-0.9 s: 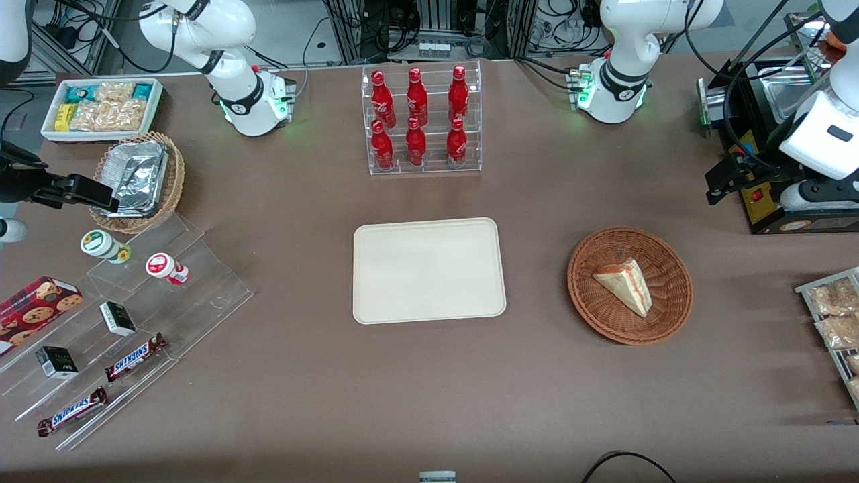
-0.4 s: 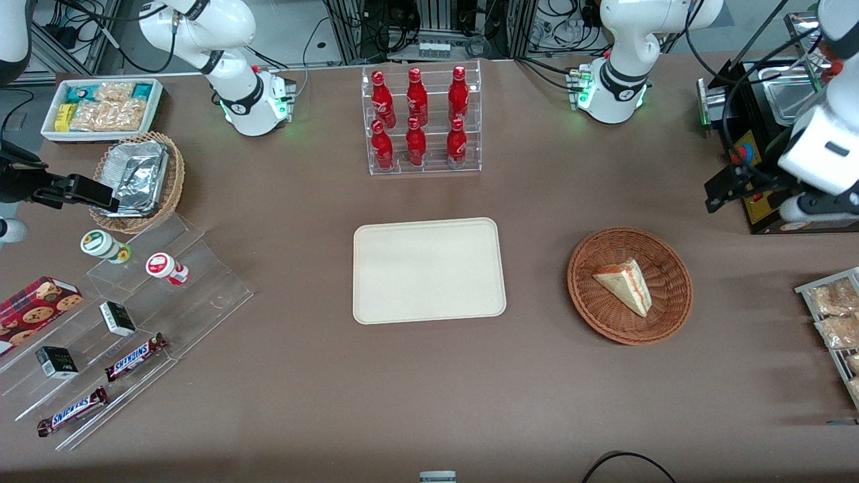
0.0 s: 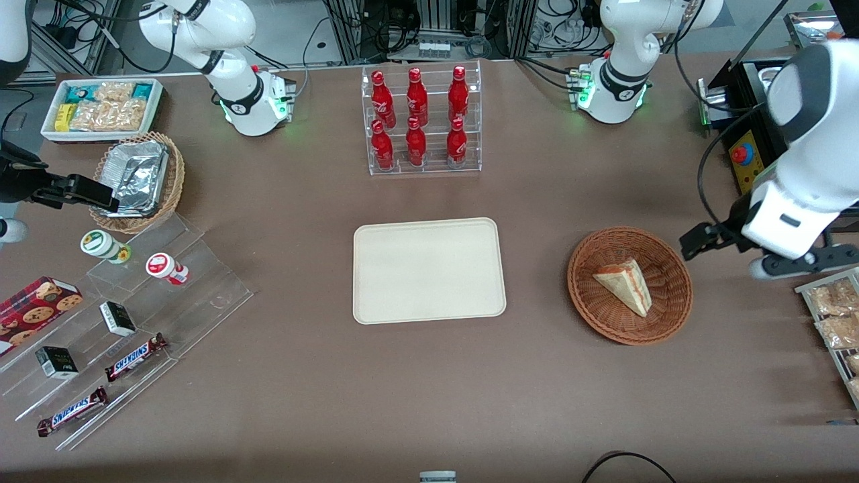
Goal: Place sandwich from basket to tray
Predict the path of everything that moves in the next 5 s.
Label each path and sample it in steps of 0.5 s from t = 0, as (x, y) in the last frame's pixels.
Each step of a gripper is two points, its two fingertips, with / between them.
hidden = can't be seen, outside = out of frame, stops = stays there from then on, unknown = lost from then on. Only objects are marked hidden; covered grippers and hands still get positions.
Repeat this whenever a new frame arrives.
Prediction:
triangular sandwich: (625, 286) (625, 286) (625, 286) (625, 286) (625, 286) (629, 286) (632, 287) (603, 285) (518, 280) (467, 276) (439, 273)
gripper: (686, 256)/(736, 247) (655, 278)/(692, 261) (634, 283)/(662, 261) (625, 285)/(652, 263) (614, 285)/(639, 264) (613, 283)/(636, 264) (626, 280)/(634, 273) (605, 270)/(611, 267) (502, 260)/(509, 258) (459, 252)/(465, 251) (434, 251)/(440, 251)

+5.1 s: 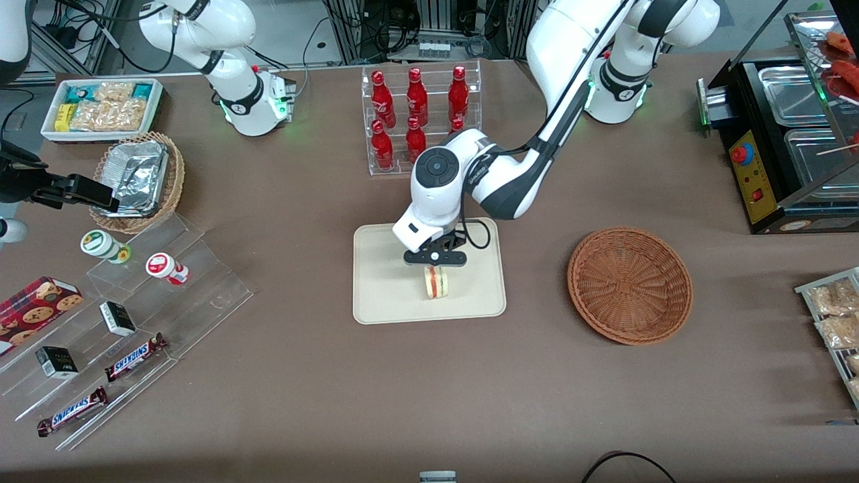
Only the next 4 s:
gripper: (433, 252)/(439, 252) (425, 255)/(431, 255) (424, 254)/(429, 254) (408, 255)/(436, 254) (431, 257)/(473, 248) (528, 256)/(575, 242) (646, 235)/(700, 228) (695, 205)/(750, 206) (708, 211)/(765, 213)

